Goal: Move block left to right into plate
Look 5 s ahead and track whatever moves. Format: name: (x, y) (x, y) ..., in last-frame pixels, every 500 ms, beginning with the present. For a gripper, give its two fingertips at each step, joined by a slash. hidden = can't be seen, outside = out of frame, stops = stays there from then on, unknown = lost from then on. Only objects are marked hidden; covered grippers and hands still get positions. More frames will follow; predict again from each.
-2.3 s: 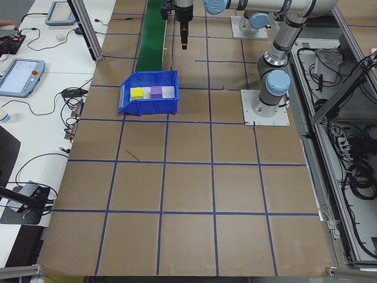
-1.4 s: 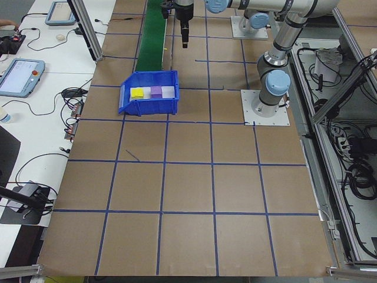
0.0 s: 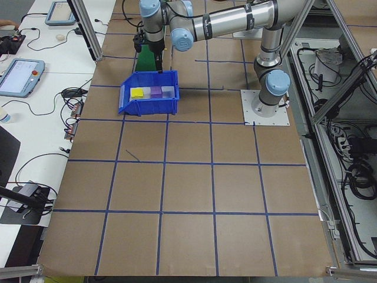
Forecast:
purple block: (156, 93) (156, 93) (156, 90) (157, 88) (157, 83) (155, 64) (153, 59) (152, 59) (150, 58) (151, 55) (151, 51)
robot's left gripper: (161, 72)/(160, 60) (153, 85)/(152, 73) (154, 94)/(154, 83) (154, 94)/(154, 93) (153, 85)/(153, 84) (152, 63)/(152, 62) (149, 57)/(149, 56) (148, 63)/(149, 52) (147, 57)/(149, 46) (140, 81)/(141, 69) (135, 98)/(135, 88)

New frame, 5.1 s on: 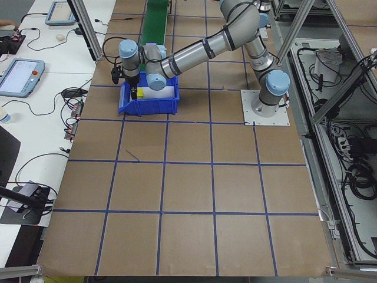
purple block: (151, 50) (152, 47) (152, 43) (153, 40) (153, 39) hidden hidden hidden hidden (156, 19) hidden
yellow block: (137, 94) (140, 82) (144, 71) (149, 61) (151, 58) (150, 61) (150, 61) (150, 57) (151, 53) (151, 49) (152, 46)
robot's left gripper: (135, 98)/(135, 93) (135, 98)/(135, 95) (139, 79)/(139, 76) (146, 59)/(146, 56) (149, 62)/(150, 55) (146, 66)/(148, 55) (148, 58)/(150, 47) (162, 52)/(162, 41) (174, 46)/(174, 34) (175, 49)/(175, 38) (176, 46)/(175, 35)
robot's right gripper: (185, 1)/outside (164, 4)/outside (151, 13)/(152, 9) (147, 19)/(149, 17) (147, 19)/(150, 18) (148, 21)/(150, 19) (149, 23)/(152, 21) (150, 23)/(153, 21) (151, 26)/(153, 25) (153, 21)/(153, 20) outside

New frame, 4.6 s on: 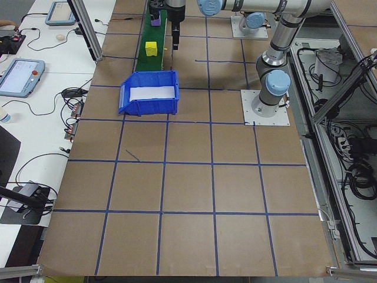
yellow block: (151, 49) (152, 46) (152, 42) (153, 39) (153, 36) (154, 32) (154, 29) (155, 26) (155, 23) (155, 20) (156, 17)
robot's right gripper: (153, 20)/(153, 18) outside outside outside outside outside outside outside outside outside (154, 2)/outside

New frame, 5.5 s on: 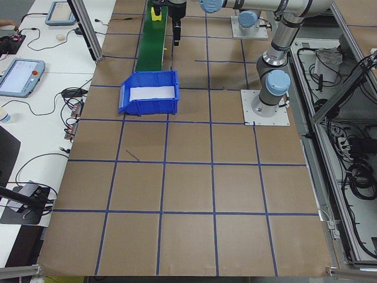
yellow block: (156, 14) (157, 11) (157, 9) (159, 4) hidden hidden hidden hidden hidden hidden hidden
robot's right gripper: (152, 3)/(155, 1) (153, 5)/(156, 3) (156, 9)/(158, 8) (160, 9)/(160, 6) outside outside outside outside outside outside outside

